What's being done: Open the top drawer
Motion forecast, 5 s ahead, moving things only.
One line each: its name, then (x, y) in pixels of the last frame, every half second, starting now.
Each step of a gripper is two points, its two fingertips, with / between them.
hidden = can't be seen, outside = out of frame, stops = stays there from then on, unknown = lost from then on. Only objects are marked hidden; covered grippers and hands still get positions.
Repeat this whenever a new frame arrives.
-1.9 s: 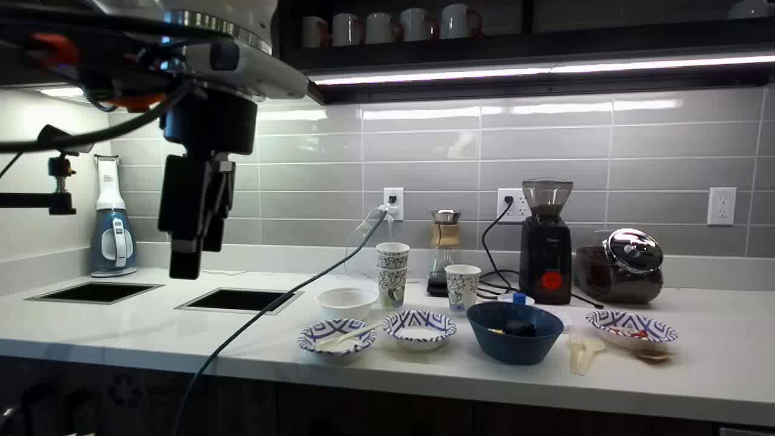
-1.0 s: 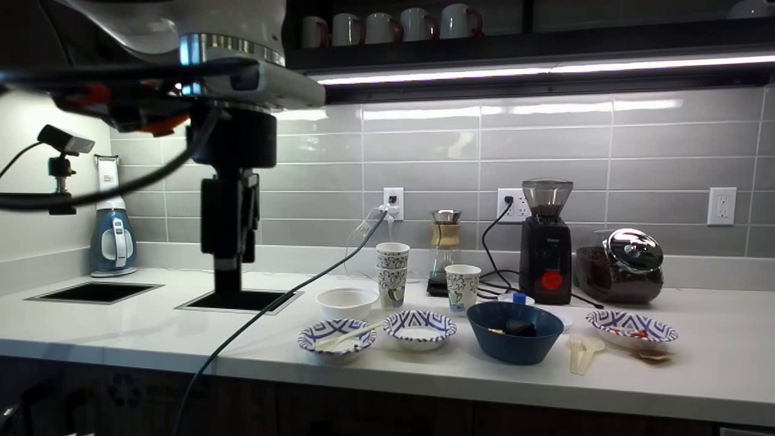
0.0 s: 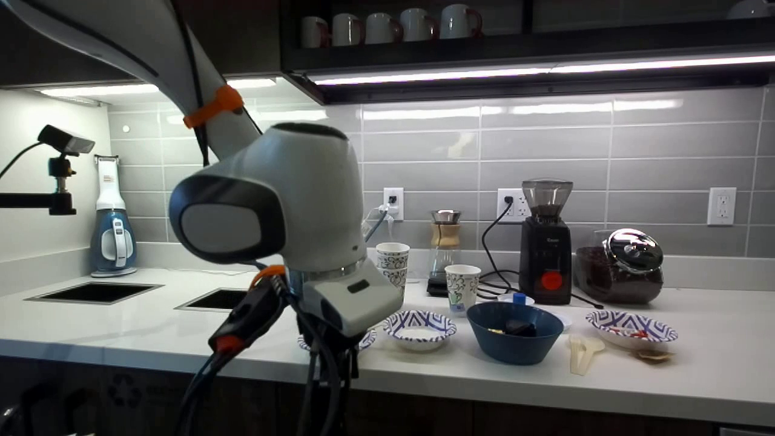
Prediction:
gripper: outside/(351, 380) outside/(351, 396) outside/(351, 405) outside/(352, 423) outside outside outside outside outside outside outside

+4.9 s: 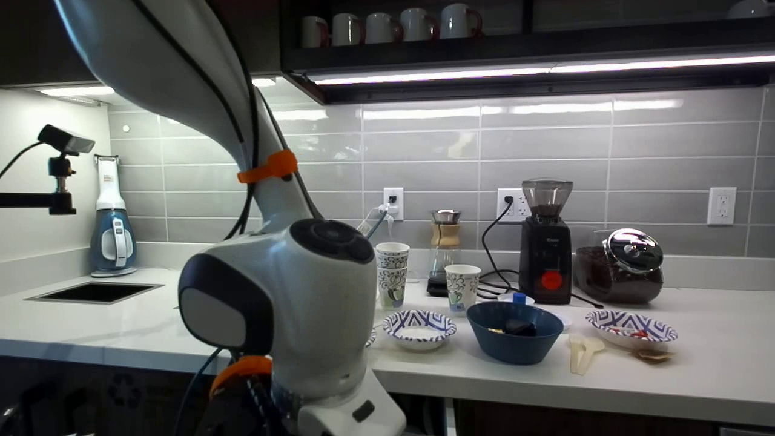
gripper: outside outside (398, 426)/(357, 407) (393, 427)/(348, 410) (380, 421)/(334, 415) (368, 414)/(350, 412) (350, 423)/(349, 423) outside outside outside (349, 397)/(336, 392)

